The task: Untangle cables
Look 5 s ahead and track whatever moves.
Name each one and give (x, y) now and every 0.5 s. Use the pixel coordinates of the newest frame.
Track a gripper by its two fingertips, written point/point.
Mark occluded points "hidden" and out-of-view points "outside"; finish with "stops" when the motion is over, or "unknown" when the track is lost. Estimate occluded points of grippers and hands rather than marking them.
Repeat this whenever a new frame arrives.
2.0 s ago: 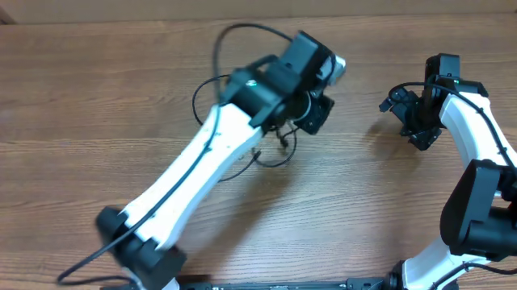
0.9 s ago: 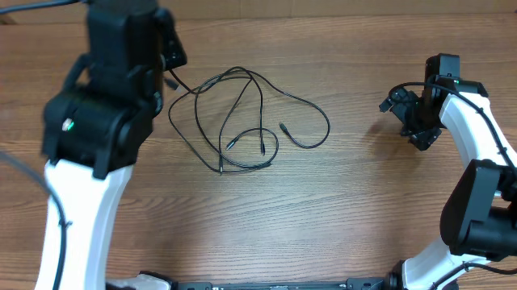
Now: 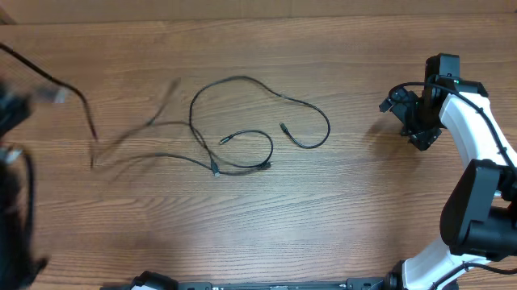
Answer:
short black cable with black plugs: (73, 105) (120, 242) (121, 239) (121, 239) (121, 239) (122, 239) (127, 231) (142, 145) (158, 16) (154, 43) (111, 52)
thin black USB cable: (179, 143) (178, 185) (178, 185) (178, 185) (178, 185) (178, 185) (178, 185) (181, 183) stops
robot's left gripper: outside outside (113, 100)/(115, 98) (139, 174)/(160, 150) (135, 208)/(142, 184) (146, 213)/(154, 191) (155, 210)/(155, 210) (144, 98)/(144, 98) outside outside outside

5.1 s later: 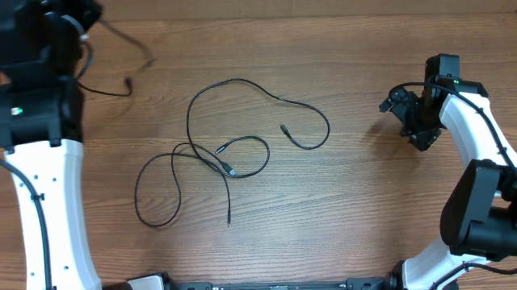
short black cable with black plugs: (101, 52) (68, 56) (50, 39) (53, 87) (55, 135) stops
robot's left gripper: outside (38, 1)/(38, 1) outside (52, 85)/(52, 85) (45, 126)/(48, 122) (35, 143)/(60, 114) (58, 153)/(82, 122) (129, 164)/(153, 137) (150, 160)/(170, 142) (139, 156)/(160, 134) (150, 211)/(165, 192)

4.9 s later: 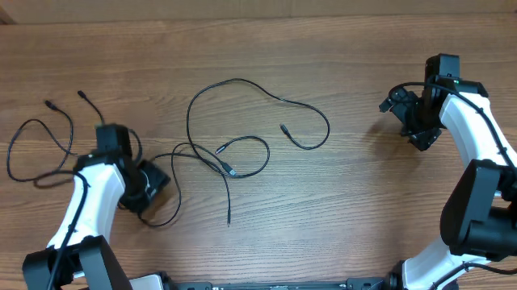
long black cable: (254, 129) (254, 129) (254, 129) (255, 128) (256, 127) (257, 127) (261, 125) (266, 124) stops
thin black USB cable: (184, 180) (184, 180) (184, 180) (189, 178) (196, 175) (202, 171) (234, 166) (271, 161) (279, 160) stops
robot's left gripper: (150, 204)/(165, 186) (146, 218)/(163, 195) (143, 229)/(154, 212) (148, 235)/(154, 223) (173, 201)/(173, 201) (200, 191)/(200, 191) (244, 197)/(244, 196) (281, 187)/(287, 187) (260, 179)/(270, 180) (260, 155)/(266, 155) (234, 148)/(248, 145)

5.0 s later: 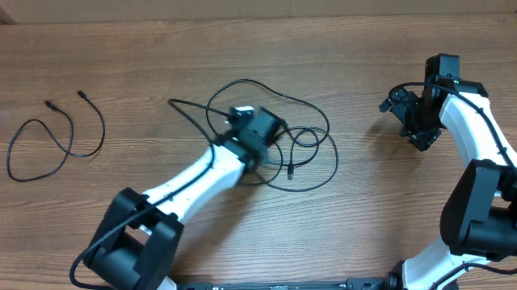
long black cable: (267, 123) (267, 123) (267, 123) (267, 123) (271, 122) (270, 124) (268, 125) (268, 127) (285, 116) (298, 85) (280, 53)
robot's left gripper: (234, 148)/(248, 145) (223, 144)/(238, 136) (226, 154)/(241, 144) (233, 152)/(240, 147) (237, 150)/(237, 149) (234, 150)/(234, 150) (216, 153)/(222, 148) (222, 155)/(222, 155) (253, 119)/(254, 119) (266, 52)/(266, 52) (255, 5)/(255, 5)

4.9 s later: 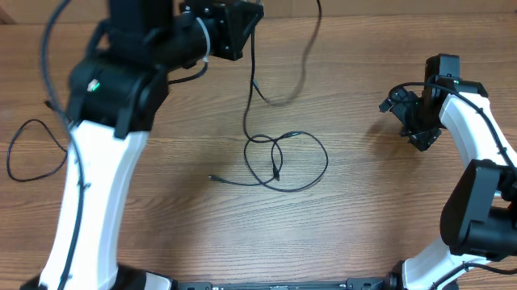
long black cable: (283, 56) (273, 52) (254, 76) (155, 58) (120, 78) (97, 95) (94, 108) (90, 121) (90, 124) (89, 128) (89, 129)
short black cable with black plugs: (56, 139) hidden hidden (56, 139) (56, 139) (54, 140) (51, 143) (47, 147) (45, 148) stops
robot's left gripper: (259, 9)/(259, 9) (241, 8)/(241, 8) (216, 7)/(216, 7) outside (79, 64)/(79, 63) (64, 113)/(64, 113) (74, 146)/(74, 146) (56, 173)/(57, 173) (58, 193)/(61, 187) (46, 155)/(51, 144) (99, 141)/(101, 139)

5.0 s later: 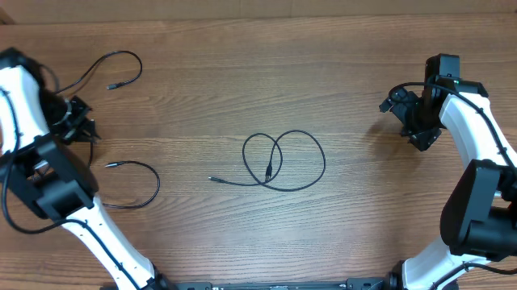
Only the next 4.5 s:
long black cable: (89, 129) (89, 129) (88, 129) (88, 129) (88, 130) (83, 123) (77, 115) (71, 106) stops
robot's left gripper: (99, 141)/(101, 139) (127, 160)/(136, 152) (126, 164)/(133, 158) (107, 153)/(114, 147) (118, 168)/(125, 161) (115, 144)/(116, 144) (105, 119)/(105, 119) (100, 104)/(106, 98) (101, 77)/(122, 58) (170, 127)/(170, 127)

